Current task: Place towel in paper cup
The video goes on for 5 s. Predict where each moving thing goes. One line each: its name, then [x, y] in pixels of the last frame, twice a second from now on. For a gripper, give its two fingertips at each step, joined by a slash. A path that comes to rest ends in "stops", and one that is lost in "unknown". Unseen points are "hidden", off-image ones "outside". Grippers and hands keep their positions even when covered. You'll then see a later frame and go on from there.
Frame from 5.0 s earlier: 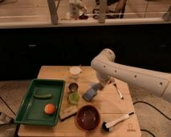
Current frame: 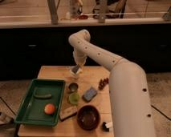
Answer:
robot's right gripper: [80, 68]/[79, 68] [79, 68]/[78, 68] [78, 68]/[77, 68] [77, 68]/[76, 68] [78, 68]/[76, 68] [79, 69]/[76, 68] stops

